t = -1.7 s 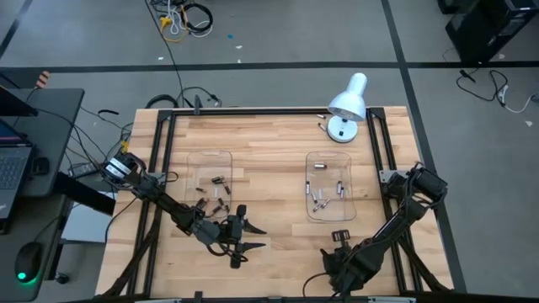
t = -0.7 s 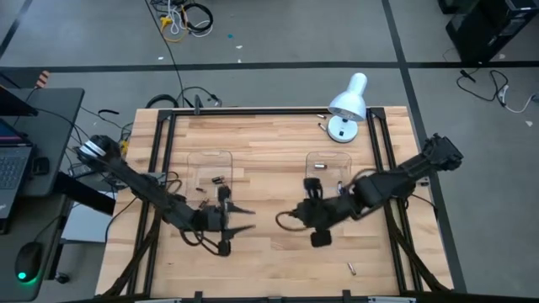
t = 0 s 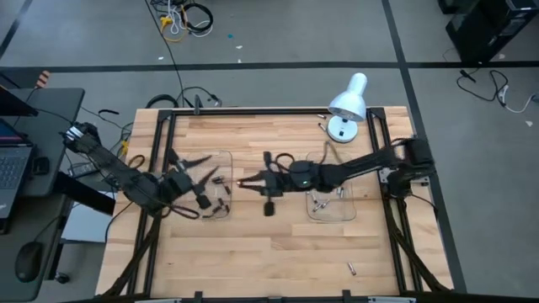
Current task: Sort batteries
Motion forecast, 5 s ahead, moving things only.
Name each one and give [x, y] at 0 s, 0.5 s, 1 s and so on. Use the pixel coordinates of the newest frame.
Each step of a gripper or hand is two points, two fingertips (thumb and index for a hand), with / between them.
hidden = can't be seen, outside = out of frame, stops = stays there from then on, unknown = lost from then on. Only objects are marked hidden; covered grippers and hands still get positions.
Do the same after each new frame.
black and copper battery: [240, 183] [228, 194] [221, 201] stops
robot's left gripper: [213, 157]/[219, 167] [193, 139]/[201, 147] [197, 144]/[205, 152] [214, 161]/[219, 172] [221, 161]/[226, 171] [223, 158]/[229, 168] [225, 160]/[230, 171] [225, 161]/[230, 171] [225, 161]/[230, 171] [240, 157]/[242, 168] [260, 147]/[261, 158]
robot's right gripper: [240, 184]/[240, 183] [217, 179]/[217, 177] [216, 177]/[216, 169] [288, 175]/[288, 168] [354, 236]/[355, 229] [361, 283]/[364, 276] [352, 276]/[358, 267] [348, 274]/[352, 266] [350, 269]/[350, 268] [347, 221]/[347, 221] [328, 178]/[329, 176]

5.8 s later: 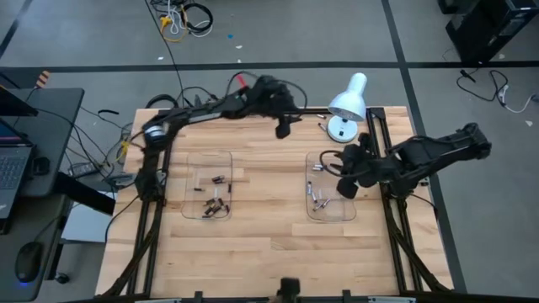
hand on the left: outside outside [293, 292]/[294, 280] [291, 299]/[295, 289] [266, 286]/[271, 272] [233, 275]/[239, 260] [187, 267]/[191, 250] [184, 265]/[190, 248] [185, 265]/[190, 248] [187, 265]/[192, 248] [197, 256]/[202, 242]
robot's left gripper: [300, 111]/[301, 120] [298, 99]/[299, 102] [307, 100]/[307, 101] [312, 105]/[312, 106] [294, 78]/[294, 78] [275, 56]/[275, 56] [240, 14]/[240, 14] [238, 12]/[238, 12] [239, 13]/[239, 13] [239, 14]/[239, 14] [243, 26]/[243, 26]
robot's right gripper: [330, 165]/[334, 158] [331, 162]/[334, 155] [337, 148]/[341, 141] [337, 140]/[342, 133] [321, 130]/[322, 129] [303, 109]/[303, 109] [292, 104]/[292, 103] [293, 121]/[293, 121] [305, 116]/[305, 116] [305, 119]/[305, 119] [291, 108]/[291, 108]

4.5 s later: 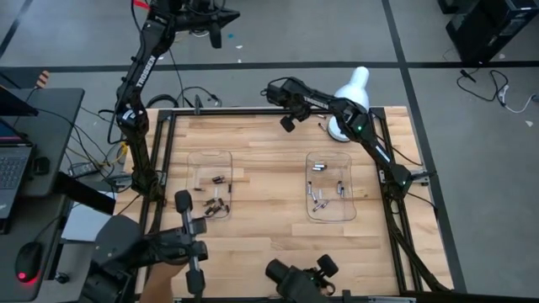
white desk lamp: [349, 104] [347, 107] [347, 108] [347, 108] [347, 108] [347, 107] [349, 106] [356, 106] [361, 108] stops
silver battery: [318, 169] [318, 169] [318, 169] [318, 169] [318, 169] [318, 169] [318, 169] [318, 169] [318, 169] [318, 178] [319, 193]
hand on the left: [186, 265]/[191, 248] [196, 256]/[201, 242] [200, 257]/[204, 244] [200, 258]/[205, 244] [204, 260]/[208, 246] [204, 260]/[208, 247] [204, 260]/[208, 247] [204, 260]/[208, 247] [204, 260]/[208, 247] outside outside
robot's left gripper: [239, 14]/[239, 14] [243, 25]/[243, 25] [246, 32]/[246, 32] [246, 34]/[246, 34] [248, 35]/[248, 35] [248, 33]/[248, 33] [248, 33]/[248, 33] [248, 34]/[248, 34] [248, 35]/[248, 35] [249, 41]/[249, 41] [276, 69]/[276, 69]
robot's right gripper: [307, 119]/[307, 119] [291, 110]/[291, 110] [333, 85]/[333, 85] [371, 118]/[371, 118] [372, 143]/[372, 143] [354, 137]/[354, 137] [355, 125]/[355, 125] [352, 125]/[357, 124] [350, 135]/[357, 134] [346, 142]/[351, 141] [338, 142]/[342, 140]

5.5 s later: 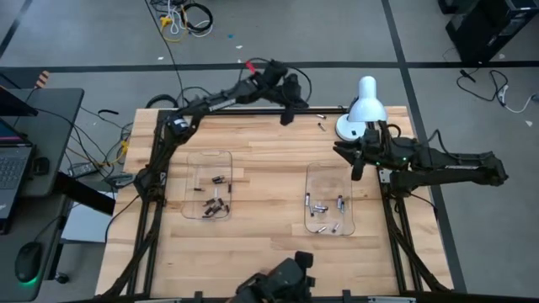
hand on the left: outside outside [208, 296]/[216, 278] [157, 291]/[164, 271] [153, 290]/[161, 269] [154, 289]/[162, 269] [155, 288]/[163, 268] [157, 287]/[164, 267] [160, 284]/[168, 263] [166, 280]/[173, 257] [167, 279]/[174, 257]
robot's left gripper: [307, 105]/[307, 105] [302, 102]/[302, 102] [263, 45]/[263, 45] [227, 24]/[227, 24] [224, 22]/[224, 22] [225, 22]/[225, 22] [225, 23]/[225, 23] [226, 24]/[226, 24] [228, 24]/[228, 24] [231, 23]/[231, 23] [231, 22]/[231, 22]
robot's right gripper: [333, 148]/[334, 144] [331, 121]/[332, 119] [306, 74]/[306, 74] [297, 100]/[297, 100] [282, 127]/[282, 127] [295, 116]/[295, 116] [294, 131]/[295, 131] [297, 119]/[298, 119] [307, 115]/[308, 115] [316, 119]/[317, 119] [321, 120]/[321, 120]

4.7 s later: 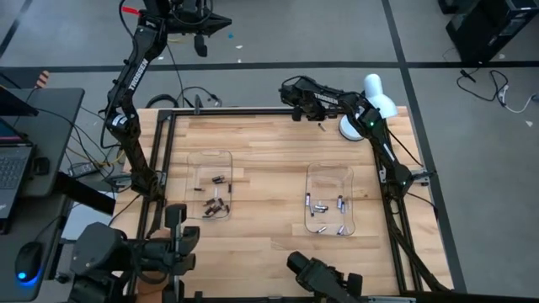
silver battery: [322, 127] [322, 127] [322, 127] [320, 131] [317, 137] [315, 142] [314, 146] stops
silver battery: hidden hidden hidden hidden [323, 116] [324, 116] [324, 116] hidden hidden hidden [309, 116]
robot's right gripper: [321, 121]/[322, 121] [320, 118]/[320, 118] [321, 116]/[322, 116] [320, 124]/[320, 124] [321, 115]/[321, 115] [322, 113]/[322, 113] [322, 120]/[322, 120] [325, 113]/[325, 113] [326, 119]/[327, 119] [330, 114]/[331, 114] [319, 120]/[319, 120]

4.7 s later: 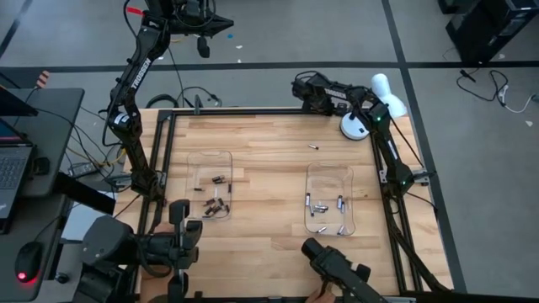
silver battery: hidden [309, 116] [309, 117] [308, 117] [308, 117] hidden [300, 129] [305, 134] [311, 139] [312, 141] hidden
hand on the right: [322, 286]/[337, 283] [313, 295]/[329, 291] [309, 296]/[325, 294] [306, 298]/[322, 296] outside outside outside outside outside outside outside
robot's right gripper: [329, 116]/[329, 116] [319, 114]/[319, 114] [308, 111]/[308, 111] [308, 115]/[309, 115] [306, 117]/[307, 117] [307, 124]/[307, 124] [288, 117]/[288, 117] [279, 115]/[279, 115] [272, 111]/[273, 111] [301, 116]/[302, 115] [310, 134]/[310, 127]

